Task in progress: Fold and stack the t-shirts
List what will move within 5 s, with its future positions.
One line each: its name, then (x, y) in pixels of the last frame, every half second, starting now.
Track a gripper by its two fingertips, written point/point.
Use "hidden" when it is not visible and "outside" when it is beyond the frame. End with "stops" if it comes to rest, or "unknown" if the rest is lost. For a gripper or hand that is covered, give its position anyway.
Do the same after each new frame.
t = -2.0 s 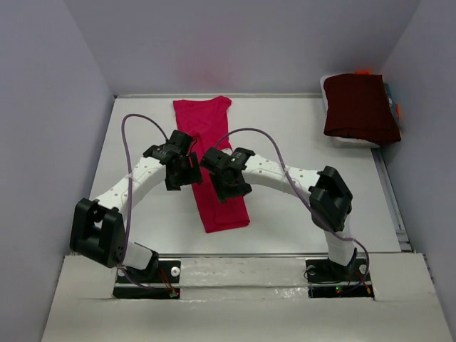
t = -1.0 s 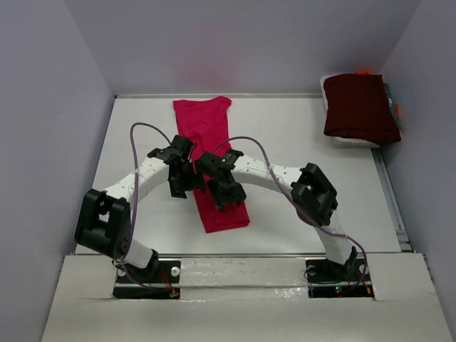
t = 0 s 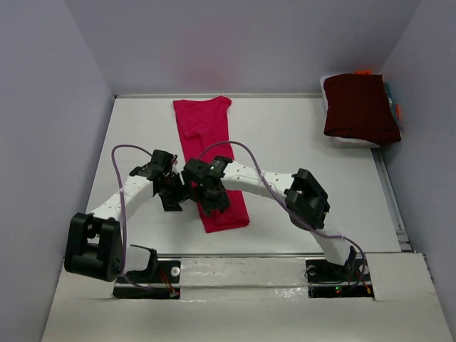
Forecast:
robot's right gripper: (211, 216)/(221, 213) (218, 225)/(224, 222) (217, 226)/(225, 222) (213, 224)/(221, 220) (220, 221)/(220, 221) (224, 213)/(224, 213) (235, 207)/(235, 207) (240, 195)/(240, 195) (239, 192)/(239, 192) (239, 199)/(239, 199) (234, 207)/(234, 207)

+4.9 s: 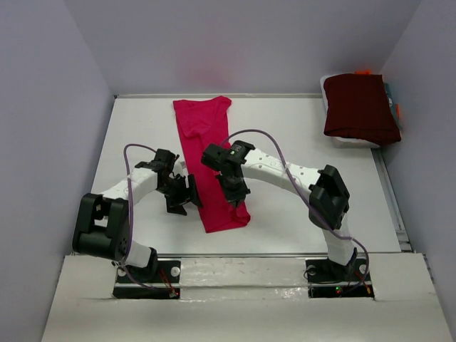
robot's left gripper: (187, 213)/(202, 207) (187, 213)/(202, 207) (186, 214)/(202, 207) (191, 219)/(205, 212) (198, 231)/(210, 222) (201, 230)/(212, 221) (200, 228)/(210, 220) (207, 232)/(216, 225) (206, 228)/(209, 226) (205, 226)/(205, 226) (205, 227)/(205, 227)
robot's right gripper: (236, 206)/(236, 206) (224, 214)/(234, 210) (223, 218)/(237, 213) (240, 218)/(255, 215) (240, 212)/(254, 211) (243, 211)/(257, 209) (243, 210)/(257, 210) (244, 212)/(258, 211) (244, 211)/(258, 210) (237, 215)/(251, 215) (238, 222)/(246, 222)

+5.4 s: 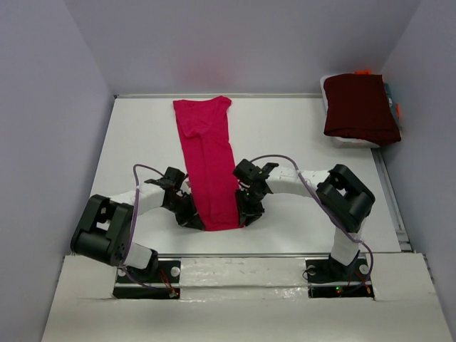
crimson t-shirt: (209, 162) (209, 162) (210, 164) (210, 166) (209, 169) (207, 167) (206, 159) (206, 155) (204, 152) stops
robot's left gripper: (204, 227)/(204, 227) (204, 227)/(204, 227) (204, 227)/(204, 227) (201, 233)/(201, 233) (200, 244)/(200, 244) (199, 223)/(199, 223) (195, 194)/(195, 194) (194, 175)/(194, 175) (188, 164)/(188, 164) (187, 163)/(187, 163) (187, 157)/(187, 157)
robot's right gripper: (239, 225)/(245, 225) (243, 226)/(244, 226) (246, 228)/(246, 228) (247, 228)/(247, 228) (245, 236)/(245, 236) (237, 216)/(237, 216) (236, 185)/(236, 185) (224, 164)/(224, 164) (225, 162)/(225, 162) (226, 157)/(226, 157) (223, 154)/(225, 154)

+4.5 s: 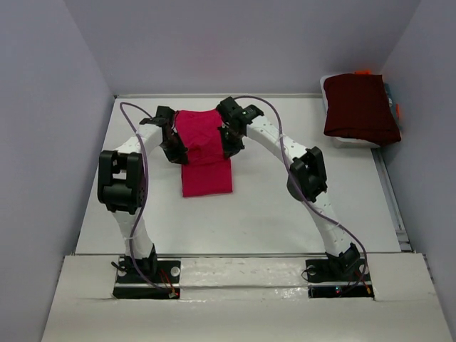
robot's left gripper: (187, 163)/(187, 163) (187, 157)/(187, 157) (177, 161)/(193, 153) (173, 162)/(189, 153) (173, 174)/(189, 166) (174, 174)/(190, 166) (180, 178)/(196, 171) (181, 161)/(197, 155) (175, 156)/(190, 150) (169, 160)/(185, 153) (173, 183)/(190, 174)
robot's right gripper: (226, 157)/(226, 157) (223, 154)/(225, 154) (219, 159)/(233, 158) (222, 155)/(232, 154) (224, 159)/(225, 159) (222, 157)/(224, 156) (225, 145)/(232, 145) (224, 150)/(233, 151) (228, 153)/(237, 153) (234, 167)/(243, 167) (233, 187)/(243, 189)

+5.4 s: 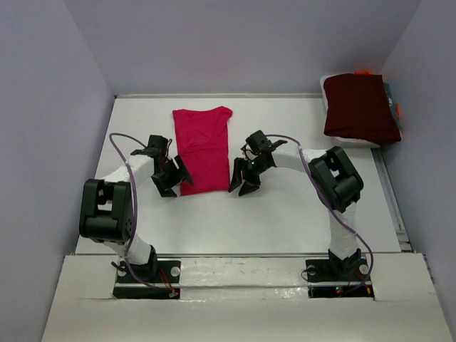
crimson t-shirt: (203, 150) (203, 150) (203, 150) (203, 150) (202, 150) (204, 155) (212, 172) (219, 184) (219, 172) (222, 160) (226, 151)
robot's left gripper: (177, 195)/(192, 184) (172, 196)/(187, 185) (181, 193)/(192, 183) (185, 193)/(193, 186) (187, 193)/(187, 193) (188, 199)/(188, 199) (197, 210)/(197, 210) (192, 221)/(192, 221) (197, 182)/(197, 182) (205, 148)/(205, 148) (212, 130)/(212, 130)
robot's right gripper: (229, 191)/(238, 195) (223, 187)/(231, 191) (221, 186)/(228, 190) (222, 187)/(227, 191) (226, 190)/(226, 190) (231, 192)/(231, 192) (233, 210)/(233, 210) (237, 228)/(237, 228) (227, 201)/(227, 201) (231, 172)/(231, 172) (237, 156)/(237, 156)

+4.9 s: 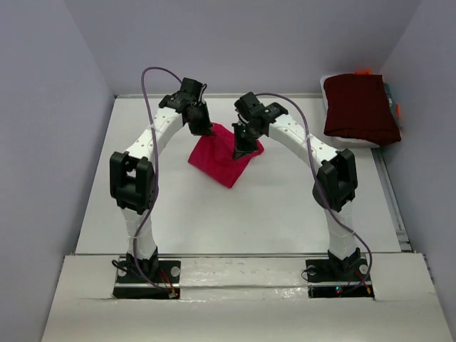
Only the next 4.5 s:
crimson t-shirt: (225, 154) (229, 139) (233, 134) (237, 130) (240, 129) (241, 128) (241, 128) (241, 128) (241, 128) (237, 130)
robot's left gripper: (211, 133)/(211, 133) (215, 115)/(215, 115) (223, 110)/(223, 110) (230, 101)/(230, 101) (233, 108)/(234, 107) (222, 110)/(236, 106) (204, 109)/(219, 105) (217, 125)/(231, 123) (221, 131)/(235, 129) (213, 137)/(227, 135)
robot's right gripper: (235, 158)/(235, 158) (243, 144)/(243, 144) (251, 134)/(251, 134) (261, 124)/(261, 124) (268, 122)/(268, 122) (259, 119)/(278, 126) (254, 128)/(268, 134) (243, 134)/(252, 138) (241, 141)/(249, 145) (239, 142)/(248, 147)

